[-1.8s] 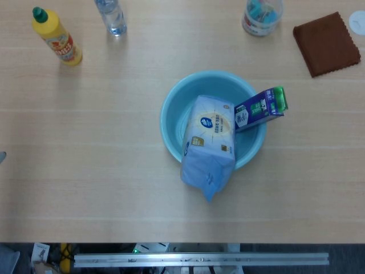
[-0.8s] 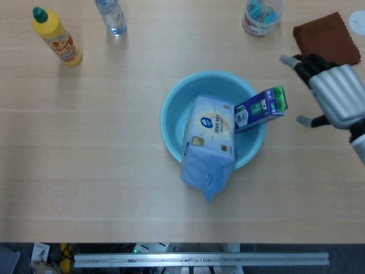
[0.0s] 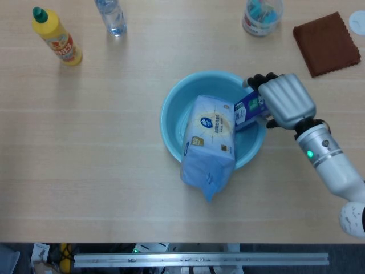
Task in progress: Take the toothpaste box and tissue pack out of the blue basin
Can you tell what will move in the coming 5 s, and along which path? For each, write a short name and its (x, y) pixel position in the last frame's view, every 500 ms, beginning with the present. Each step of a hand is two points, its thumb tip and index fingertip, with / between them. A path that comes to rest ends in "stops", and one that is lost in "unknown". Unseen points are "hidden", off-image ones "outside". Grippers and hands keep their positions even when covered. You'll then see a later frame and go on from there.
purple toothpaste box: (254, 108) (253, 106) (300, 77) (295, 72) (284, 77) (285, 83) stops
light blue tissue pack: (209, 144) (208, 143) (209, 142) (209, 142) (209, 142) (209, 142) (209, 142) (209, 142) (209, 142) (204, 139) (184, 127)
blue plastic basin: (213, 122) (213, 122) (213, 122) (213, 122) (213, 122) (213, 122) (213, 122) (213, 122) (213, 122) (211, 121) (205, 120)
left robot hand: outside outside outside outside outside outside (24, 160)/(17, 88) (35, 158)/(35, 88) (21, 158)/(15, 86) (11, 160)/(3, 87) (8, 159)/(0, 85)
right robot hand: (256, 118)/(244, 86) (255, 116)/(252, 100) (307, 87)/(309, 68) (300, 81)/(303, 64) (289, 87)/(287, 57) (303, 97)/(295, 43) (319, 109)/(309, 51) (309, 138)/(290, 77) (261, 154)/(231, 103) (227, 150)/(196, 100) (204, 141)/(176, 88)

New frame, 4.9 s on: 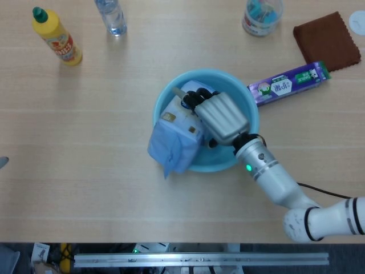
light blue tissue pack: (184, 127) (183, 126) (183, 126) (183, 126) (183, 126) (184, 126) (185, 124) (180, 124) (142, 108) (97, 91) (101, 111)
blue plastic basin: (206, 120) (202, 119) (202, 119) (202, 119) (202, 119) (202, 119) (202, 119) (200, 119) stops
left robot hand: (8, 159)/(0, 86) (10, 158)/(1, 84) (52, 167)/(54, 96) (116, 180)/(126, 113) (152, 176)/(183, 118) (171, 168)/(207, 117) (176, 161)/(202, 128) (178, 151)/(191, 126) (146, 133)/(153, 106) (100, 118)/(103, 92) (79, 133)/(85, 106)
right robot hand: (202, 142)/(173, 90) (212, 138)/(185, 80) (291, 109)/(281, 39) (339, 98)/(344, 20) outside outside outside outside outside outside outside

